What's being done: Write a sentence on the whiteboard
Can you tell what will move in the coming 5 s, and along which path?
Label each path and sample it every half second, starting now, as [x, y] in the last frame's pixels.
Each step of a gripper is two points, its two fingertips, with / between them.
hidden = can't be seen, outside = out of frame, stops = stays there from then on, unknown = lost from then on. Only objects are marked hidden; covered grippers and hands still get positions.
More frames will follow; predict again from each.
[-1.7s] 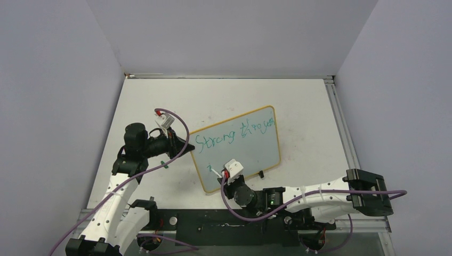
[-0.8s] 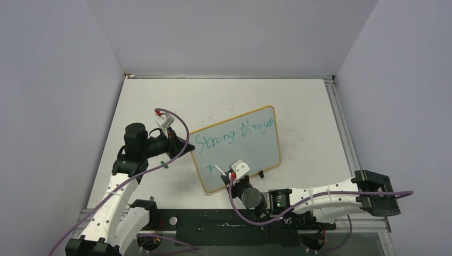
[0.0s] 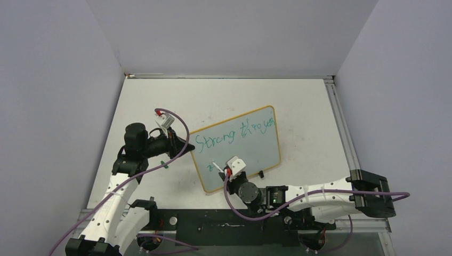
white marker pen: [221, 170] [223, 176] [226, 176] [231, 171] [232, 171] [232, 170] [234, 171] [234, 169] [236, 170] [238, 166] [237, 163]
robot's right gripper: [220, 172]/[223, 169] [222, 178]/[224, 176] [225, 176]/[228, 174] [230, 173]/[233, 172] [232, 170]/[235, 168] [231, 174]/[234, 172] [233, 173]/[236, 171] [232, 170]/[235, 168] [235, 174]/[238, 172] [237, 165]/[240, 163] [235, 165]/[238, 163]

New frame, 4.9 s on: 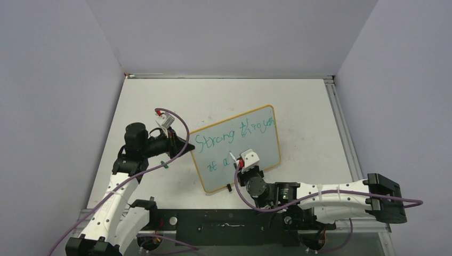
white marker pen: [237, 161] [238, 165] [240, 161] [241, 163] [241, 169] [240, 166] [239, 161] [239, 162] [240, 168] [242, 169] [247, 167]
robot's right gripper: [235, 163]/[238, 162] [238, 174]/[241, 172] [239, 163]/[243, 161] [239, 162]/[242, 161] [241, 172]/[244, 170] [240, 168]/[243, 166] [239, 160]/[242, 159] [238, 163]/[241, 161] [239, 169]/[242, 168] [241, 171]/[244, 169] [247, 169]/[250, 167]

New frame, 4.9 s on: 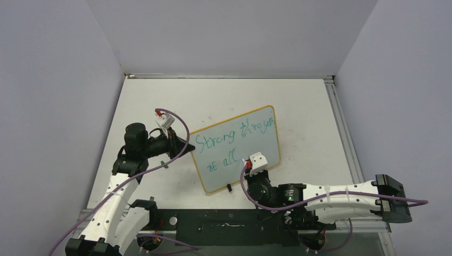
white marker pen: [247, 167] [248, 168] [252, 154] [263, 123] [273, 103] [281, 101] [283, 103] [285, 104] [282, 105] [273, 111] [257, 133]
green marker cap: [165, 165] [165, 165] [165, 165] [165, 165] [165, 165] [165, 165] [165, 165] [165, 165] [165, 165] hidden [186, 128]
robot's left gripper: [193, 145]/[194, 146] [193, 145]/[194, 146] [193, 145]/[194, 146] [184, 142]/[194, 150] [155, 140]/[170, 136] [154, 167]/[162, 159] [159, 167]/[164, 163] [159, 169]/[163, 165] [159, 166]/[161, 165] [137, 119]/[138, 118] [191, 131]/[192, 132]
robot's right gripper: [247, 169]/[250, 167] [247, 169]/[250, 167] [249, 163]/[253, 162] [264, 116]/[268, 115] [268, 103]/[272, 103] [279, 102]/[283, 102] [280, 106]/[285, 105] [282, 106]/[286, 105] [281, 107]/[285, 106] [271, 113]/[275, 112] [255, 133]/[258, 130]

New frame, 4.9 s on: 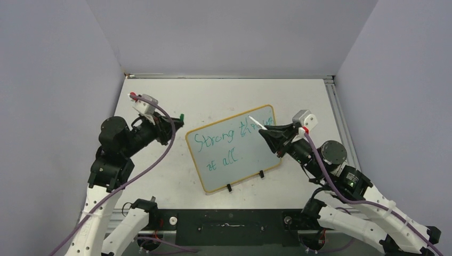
white marker pen: [262, 127] [234, 157] [235, 170] [232, 178] [230, 181] [230, 181] [230, 184] [232, 187] [231, 192] [231, 188] [234, 168]
green marker cap: [182, 119] [207, 167] [212, 181] [215, 185] [217, 188] [217, 188] [219, 190] [222, 193] [221, 197] [221, 191] [222, 167]
robot's left gripper: [180, 119]/[182, 120] [206, 167]/[206, 169] [212, 182]/[212, 184] [214, 185]/[214, 187] [216, 188]/[216, 189] [216, 188]/[216, 190] [217, 190]/[217, 192] [220, 192]/[220, 194] [223, 190]/[223, 192] [222, 172]/[225, 181] [212, 155]/[219, 164]
robot's right gripper: [259, 129]/[262, 126] [235, 160]/[236, 157] [239, 171]/[240, 169] [238, 179]/[238, 177] [237, 180]/[237, 178] [236, 181]/[237, 179] [237, 183]/[237, 181] [235, 188]/[235, 186] [235, 193]/[235, 192] [234, 191]/[234, 189] [235, 171]/[235, 168]

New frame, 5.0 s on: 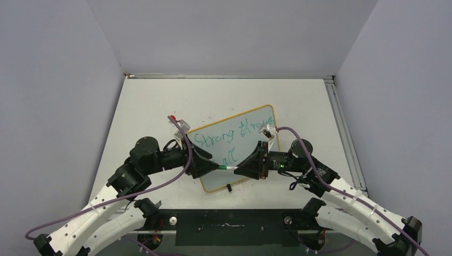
white marker pen: [234, 168] [233, 163] [233, 163] [233, 165] [233, 166] [234, 161] [206, 108] hidden hidden [170, 151] [170, 151]
green marker cap: [222, 167] [220, 161] [220, 161] [220, 164] [220, 166] [220, 161] [190, 119] hidden hidden [170, 163] [170, 163]
robot's left gripper: [212, 155]/[219, 164] [217, 158]/[220, 163] [218, 158]/[219, 161] [220, 163]/[220, 164] [221, 165]/[221, 166] [221, 160]/[221, 162] [185, 115]/[187, 116] [164, 147]/[166, 146] [161, 160]/[174, 153] [136, 122]/[157, 110] [138, 117]/[160, 112]
robot's right gripper: [235, 170]/[235, 168] [234, 165]/[234, 163] [233, 165]/[234, 163] [234, 168]/[233, 166] [233, 169]/[233, 167] [233, 168]/[234, 156] [260, 129]/[277, 115] [276, 107]/[302, 111] [301, 105]/[324, 116] [303, 105]/[327, 114] [306, 104]/[331, 113]

